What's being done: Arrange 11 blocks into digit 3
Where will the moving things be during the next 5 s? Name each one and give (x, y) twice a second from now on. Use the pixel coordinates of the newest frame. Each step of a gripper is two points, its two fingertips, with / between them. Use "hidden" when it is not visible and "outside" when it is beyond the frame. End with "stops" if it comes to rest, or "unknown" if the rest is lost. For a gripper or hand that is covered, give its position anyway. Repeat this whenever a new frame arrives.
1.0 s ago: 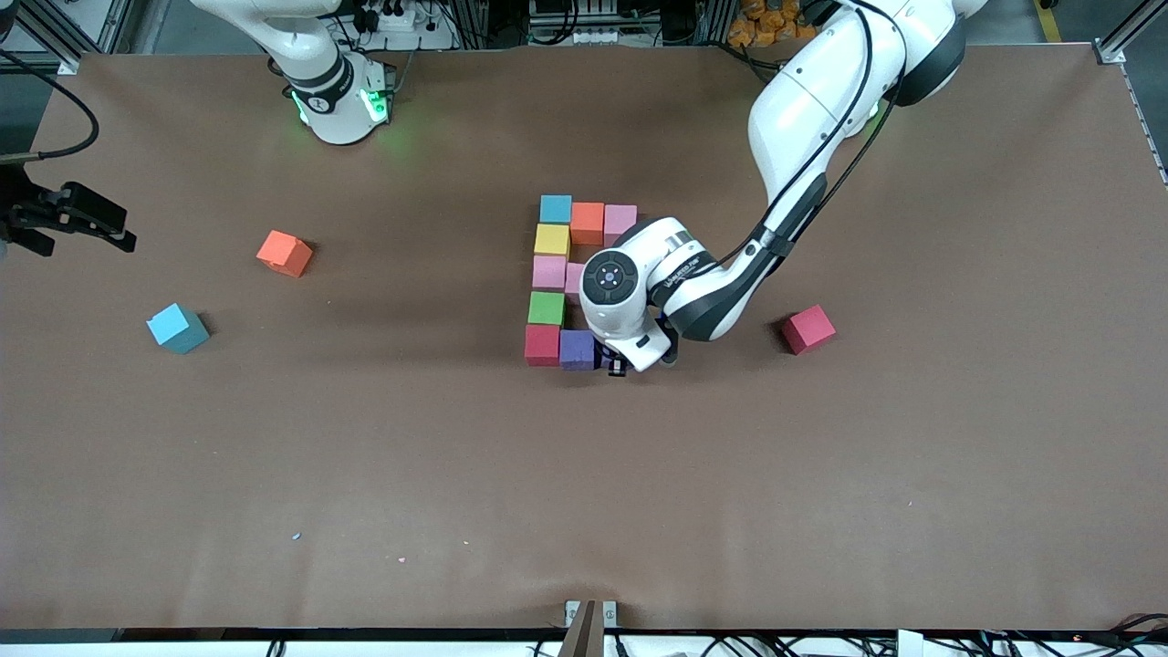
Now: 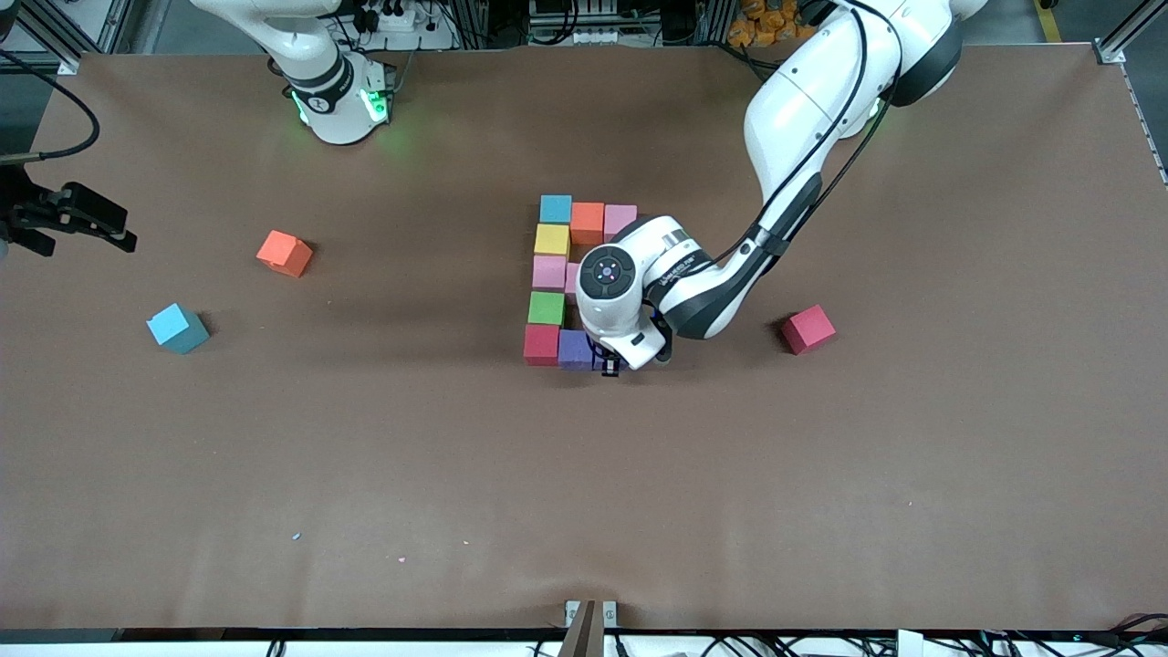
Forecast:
robot's left gripper: (614, 367)/(615, 338) (612, 374)/(614, 330) (614, 370)/(617, 323) (632, 362)/(643, 312) (723, 372)/(756, 322) (815, 356)/(865, 313) (878, 340)/(935, 303) (929, 323)/(999, 300) (1001, 283)/(1079, 272) (1005, 255)/(1084, 244) (1012, 244)/(1093, 238)

